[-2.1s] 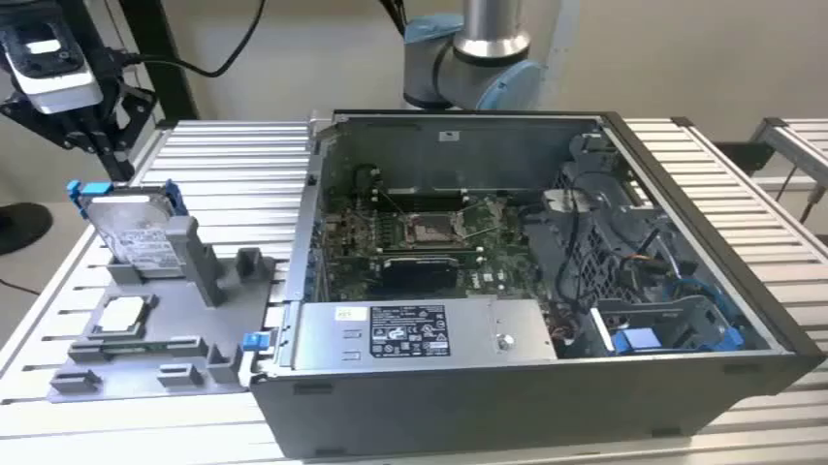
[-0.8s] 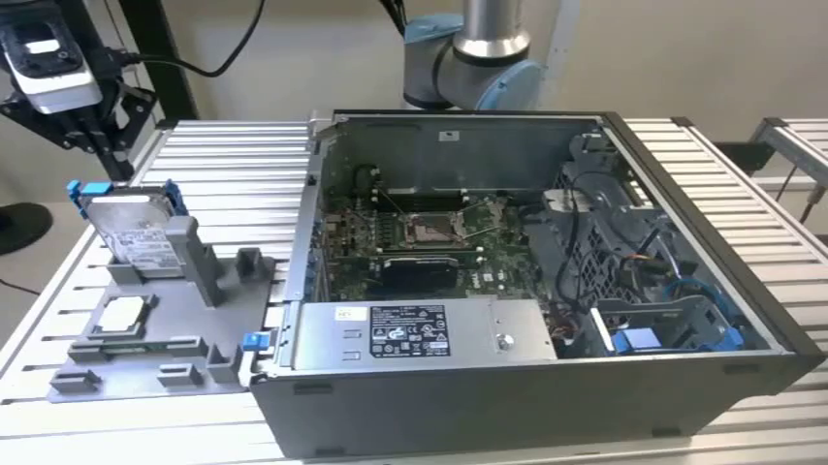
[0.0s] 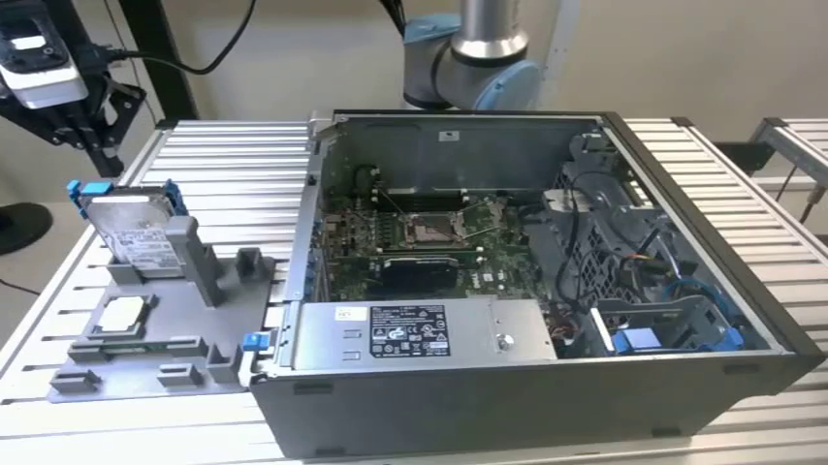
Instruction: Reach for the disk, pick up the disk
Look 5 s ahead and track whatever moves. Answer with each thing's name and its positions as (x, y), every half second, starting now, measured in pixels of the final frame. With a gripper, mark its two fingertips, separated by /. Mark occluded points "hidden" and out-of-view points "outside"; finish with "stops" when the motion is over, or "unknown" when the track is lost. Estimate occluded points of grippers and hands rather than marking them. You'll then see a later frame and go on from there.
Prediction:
black robot gripper: (109, 176)/(115, 174) (101, 173)/(107, 172) (93, 171)/(99, 170) (84, 168)/(91, 167) stops

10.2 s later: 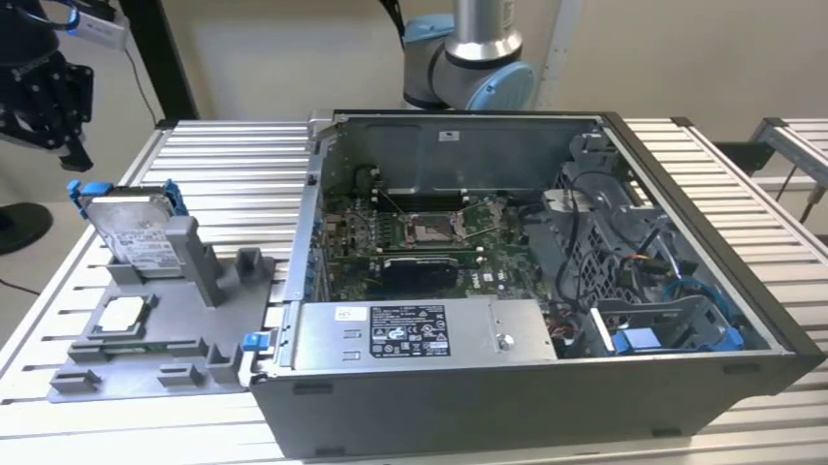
black robot gripper: (79, 171)/(84, 167) (79, 171)/(83, 167) (79, 171)/(83, 167) (78, 172)/(82, 168) (78, 173)/(82, 169) (77, 174)/(82, 169) (74, 177)/(84, 167) (72, 180)/(86, 165) (70, 183)/(89, 163) (67, 186)/(91, 161) (70, 190)/(93, 165)

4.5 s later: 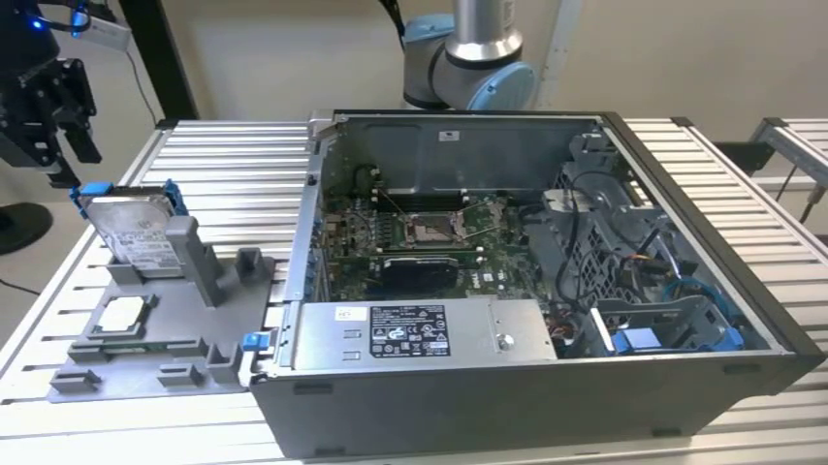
black robot gripper: (67, 186)/(91, 161) (70, 190)/(93, 165) (73, 193)/(96, 168) (75, 196)/(98, 171) (79, 201)/(102, 175) (83, 205)/(105, 179) (88, 209)/(108, 183) (92, 214)/(111, 187) (95, 218)/(115, 191) (98, 222)/(118, 195) (101, 226)/(121, 199)

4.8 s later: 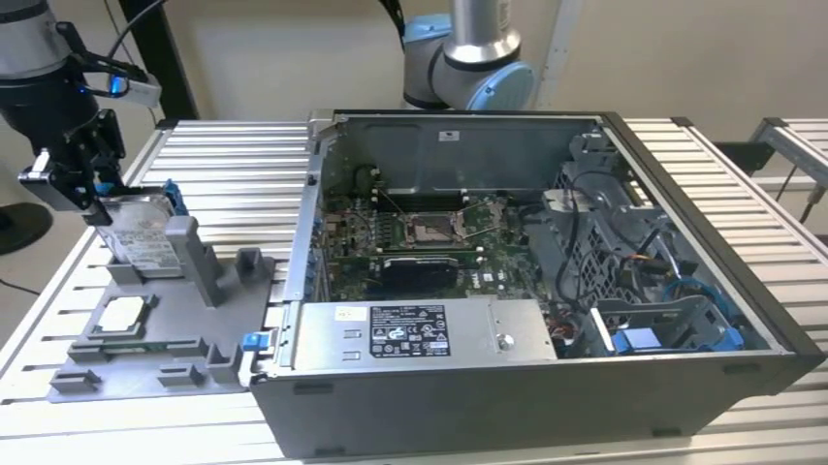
black robot gripper: (100, 225)/(120, 198) (103, 229)/(123, 202) (106, 232)/(125, 205) (108, 235)/(127, 208) (110, 237)/(129, 210) (113, 241)/(131, 214) (115, 244)/(133, 217) (115, 245)/(134, 218) (116, 244)/(134, 220) (118, 242)/(131, 223) (119, 240)/(129, 226)

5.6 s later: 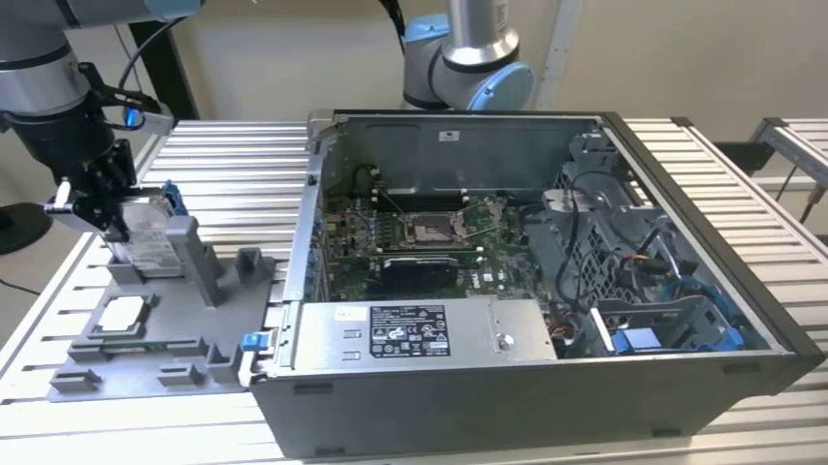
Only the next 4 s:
hard disk in blue caddy: (137, 231) (137, 231) (137, 231) (135, 226) (132, 221) (128, 213) (124, 206) (119, 196) (114, 183)
black robot gripper: (119, 240)/(129, 226) (119, 240)/(129, 226) (119, 240)/(129, 226) (116, 235)/(126, 221) (112, 230)/(122, 215) (106, 222)/(116, 208) (101, 215)/(112, 201) (93, 205)/(105, 190) (85, 192)/(97, 178)

